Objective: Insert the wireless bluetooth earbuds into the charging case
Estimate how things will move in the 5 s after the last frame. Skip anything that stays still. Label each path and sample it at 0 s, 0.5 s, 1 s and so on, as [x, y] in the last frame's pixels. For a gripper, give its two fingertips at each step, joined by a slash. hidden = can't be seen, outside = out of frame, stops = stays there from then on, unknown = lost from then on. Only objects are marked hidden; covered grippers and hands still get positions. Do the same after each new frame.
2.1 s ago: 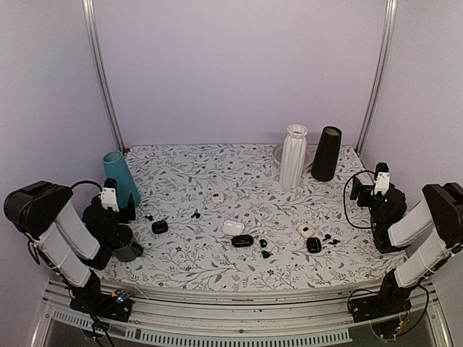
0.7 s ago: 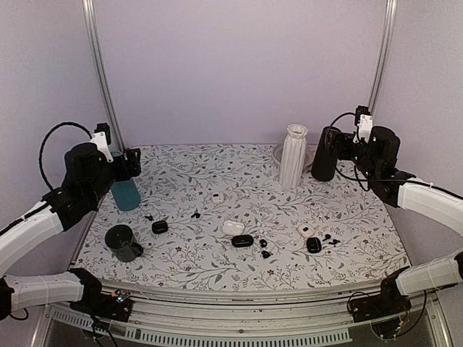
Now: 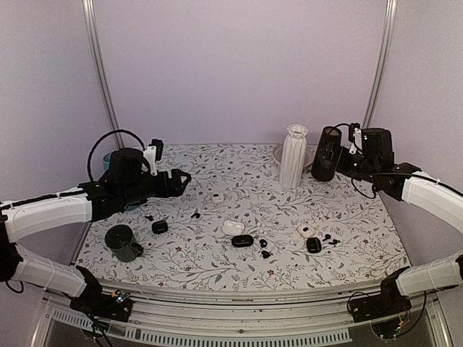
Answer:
black charging case: [314, 245] [314, 245] [314, 245] [314, 245] [314, 245] hidden hidden [271, 189] [259, 190] [250, 191] [251, 191]
robot's left gripper: [167, 177]/[190, 177] [201, 189]/[226, 191] [212, 186]/[235, 189] [213, 179]/[236, 181] [208, 174]/[230, 174] [210, 169]/[231, 169] [216, 177]/[235, 174] [225, 186]/[237, 181] [238, 186]/[245, 182] [243, 188]/[250, 186] [246, 194]/[252, 193]
robot's right gripper: [319, 152]/[341, 162] [320, 177]/[342, 188] [312, 240]/[330, 246] [308, 253]/[326, 258] [306, 246]/[323, 248] [305, 248]/[318, 249] [302, 232]/[315, 233] [276, 204]/[288, 202] [248, 201]/[259, 194] stops

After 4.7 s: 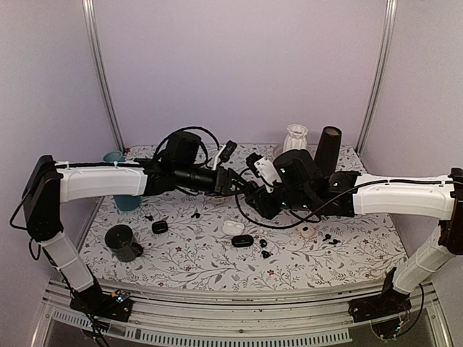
black charging case: [250, 190] [251, 191] [251, 192] [244, 180] [232, 161] [229, 156] [230, 159] stops
robot's left gripper: [245, 190]/[252, 189] [247, 196]/[252, 195] [250, 193]/[253, 192] [245, 189]/[248, 188] [228, 160]/[230, 160] [226, 153]/[227, 155] [227, 156]/[227, 158] [229, 159]/[228, 161] [229, 161]/[228, 164] stops
robot's right gripper: [247, 200]/[258, 192] [247, 202]/[258, 194] [246, 203]/[257, 194] [241, 202]/[264, 186] [249, 165]/[272, 159] [239, 157]/[253, 155] [235, 165]/[243, 161] [237, 161]/[245, 159] [242, 156]/[250, 155] [240, 157]/[245, 156] [238, 157]/[240, 156]

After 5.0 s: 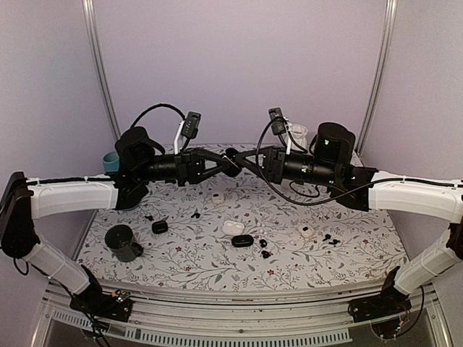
black charging case: [231, 163] [232, 163] [233, 164] [234, 164] [236, 167] [234, 172] stops
robot's left gripper: [230, 163]/[229, 165] [230, 163]/[229, 165] [230, 165]/[229, 167] [232, 164]/[229, 171] [225, 158]/[225, 173] [226, 170]/[224, 182] [232, 176]/[230, 185] stops
robot's right gripper: [238, 157]/[240, 156] [237, 156]/[240, 155] [237, 158]/[239, 158] [239, 158]/[240, 158] [242, 160]/[244, 158] [238, 165]/[239, 163] [236, 166]/[238, 164] [236, 161]/[237, 158] stops

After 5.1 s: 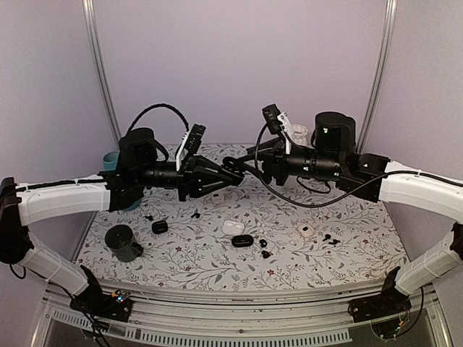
black charging case: [232, 171] [227, 163] [226, 165] stops
black earbud with stem: [334, 242] [334, 242] [334, 242] [334, 242] [334, 242] [334, 242] [331, 244] [324, 248] [319, 251] stops
robot's left gripper: [231, 176]/[230, 181] [224, 168]/[225, 172] [223, 170]/[223, 175] stops
robot's right gripper: [239, 160]/[248, 151] [270, 152]/[287, 152] [310, 207]/[323, 214] [332, 230]/[341, 238] [336, 238]/[342, 245] [335, 238]/[341, 242] [334, 238]/[337, 240] [323, 244]/[326, 246] [317, 242]/[324, 246] [319, 244]/[326, 247] [315, 246]/[322, 248]

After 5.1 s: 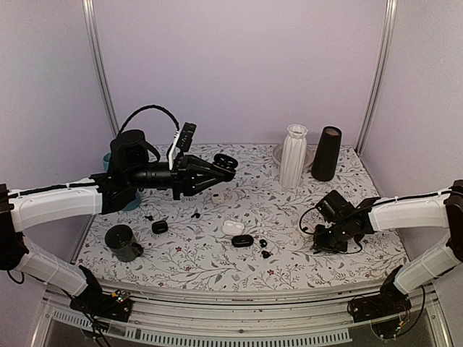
black charging case: [224, 167] [224, 167] [225, 167] [228, 170] [235, 178] [242, 185] [246, 190] [246, 190] [246, 191] [244, 188] [242, 186]
black earbud with stem: [318, 251] [318, 251] hidden hidden hidden [272, 181] [254, 186] hidden hidden hidden hidden
robot's left gripper: [222, 172]/[222, 177] [222, 172]/[222, 177] [222, 172]/[222, 177] [226, 176]/[226, 180] [232, 188]/[231, 190] [239, 191]/[238, 192] [244, 195]/[243, 196] [244, 196]/[243, 196] [244, 195]/[244, 195] [241, 193]/[240, 194] [240, 190]/[239, 192]
robot's right gripper: [315, 246]/[321, 247] [312, 247]/[318, 248] [314, 247]/[318, 248] [306, 224]/[310, 224] [294, 190]/[298, 189] [272, 176]/[276, 173] [256, 183]/[260, 179] [255, 185]/[258, 182] [253, 186]/[257, 183] [249, 184]/[253, 180] [246, 182]/[250, 177]

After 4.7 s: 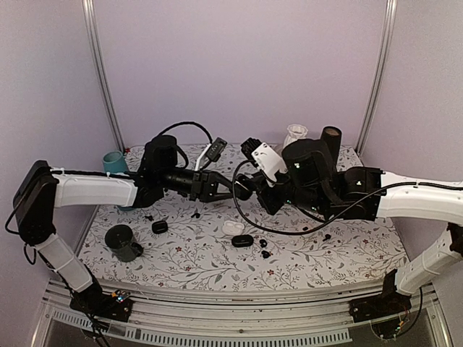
black charging case: [242, 187] [242, 185] [241, 184] [237, 177] [234, 170] [213, 160] [202, 155] [198, 154] [195, 154] [192, 154] [191, 153]
robot's left gripper: [241, 192]/[240, 193] [240, 189]/[239, 191] [240, 188]/[239, 190] [238, 181]/[236, 184] [233, 175]/[233, 177] [209, 163]/[210, 165] [201, 160]/[202, 161] [199, 160]/[200, 162] [194, 157]/[196, 159] stops
robot's right gripper: [247, 183]/[252, 179] [244, 181]/[250, 176] [243, 180]/[250, 173] [237, 172]/[247, 165] [243, 170]/[259, 163] [250, 222]/[265, 216] [243, 257]/[255, 252] [239, 262]/[251, 260] [241, 259]/[252, 259] [241, 248]/[250, 249] [245, 250]/[254, 250]

